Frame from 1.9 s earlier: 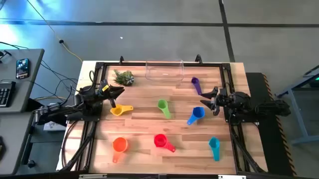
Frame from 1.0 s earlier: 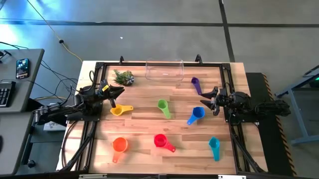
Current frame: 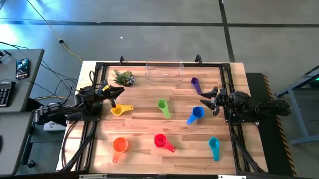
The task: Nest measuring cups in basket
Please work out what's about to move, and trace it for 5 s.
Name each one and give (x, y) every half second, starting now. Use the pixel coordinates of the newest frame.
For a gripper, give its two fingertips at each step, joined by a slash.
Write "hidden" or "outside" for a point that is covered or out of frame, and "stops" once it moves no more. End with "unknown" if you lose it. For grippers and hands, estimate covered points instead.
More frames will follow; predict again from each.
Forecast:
robot's left gripper: (124, 88)/(124, 90) (124, 88)/(124, 90) (124, 88)/(124, 90) (124, 88)/(124, 90) (124, 89)/(124, 89) (122, 87)/(122, 88) (117, 80)/(117, 82) (121, 78)/(122, 79) (122, 77)/(123, 79) (118, 91)/(119, 92) (117, 110)/(118, 112)

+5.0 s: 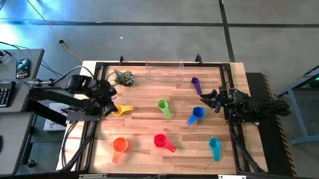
orange measuring cup: (120, 148) (120, 148) (120, 148) (120, 148) (120, 148) (120, 148) (122, 146) (125, 143) (129, 138) (138, 126) (142, 120)
robot's left gripper: (117, 110)/(118, 112) (112, 123)/(113, 125) (111, 125)/(113, 129) (113, 132)/(114, 136) (115, 135)/(116, 139) (116, 137)/(118, 141) (117, 138)/(118, 139) (118, 139)/(118, 139) (130, 128)/(130, 128) (138, 111)/(138, 111) (138, 113)/(138, 113)

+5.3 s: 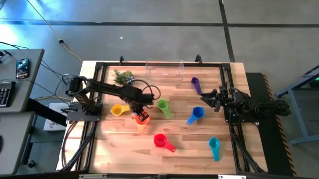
robot's left gripper: (138, 114)/(138, 114) (138, 113)/(139, 113) (138, 112)/(139, 113) (137, 110)/(139, 111) (132, 106)/(133, 107) (126, 105)/(127, 106) (120, 108)/(121, 110) stops
robot's right gripper: (201, 98)/(200, 95) (201, 98)/(200, 95) (201, 98)/(200, 95) (203, 96)/(202, 93) (196, 97)/(196, 93) (178, 111)/(180, 106) (166, 125)/(169, 119) (163, 134)/(166, 128) (162, 136)/(164, 129) (161, 137)/(163, 131) (162, 138)/(163, 134)

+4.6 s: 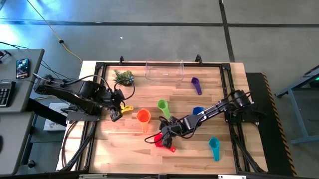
red measuring cup: (163, 142) (163, 142) (157, 139) (145, 118) stops
robot's right gripper: (161, 138)/(163, 131) (162, 137)/(162, 135) (157, 132)/(157, 132) (149, 113)/(149, 113) (151, 111)/(151, 111) (149, 111)/(149, 111) (148, 111)/(148, 111) (148, 112)/(149, 112) (149, 111)/(152, 110) (159, 107)/(161, 105) (174, 105)/(176, 102)

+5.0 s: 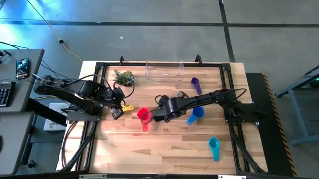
blue measuring cup: (197, 115) (197, 115) (197, 115) (197, 115) (197, 115) (196, 114) (191, 112) (177, 116) (162, 121) (153, 119) (146, 115)
robot's right gripper: (174, 105)/(176, 102) (191, 106)/(193, 104) (200, 111)/(202, 108) (200, 119)/(201, 115) (200, 121)/(200, 116) (199, 121)/(199, 119) (193, 118)/(193, 118) (179, 115)/(179, 115) (164, 125)/(164, 125) (158, 129)/(158, 129) (148, 119)/(148, 119)

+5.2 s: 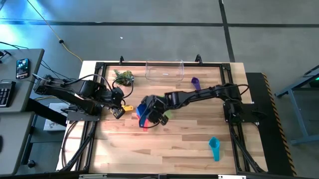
robot's right gripper: (146, 116)/(146, 116) (146, 115)/(146, 115) (148, 116)/(148, 116) (148, 114)/(148, 114) (150, 116)/(149, 115) (151, 116)/(150, 115) (150, 116)/(149, 115) (151, 116)/(149, 115) (152, 114)/(150, 113) (151, 108)/(150, 105) (147, 103)/(147, 100)

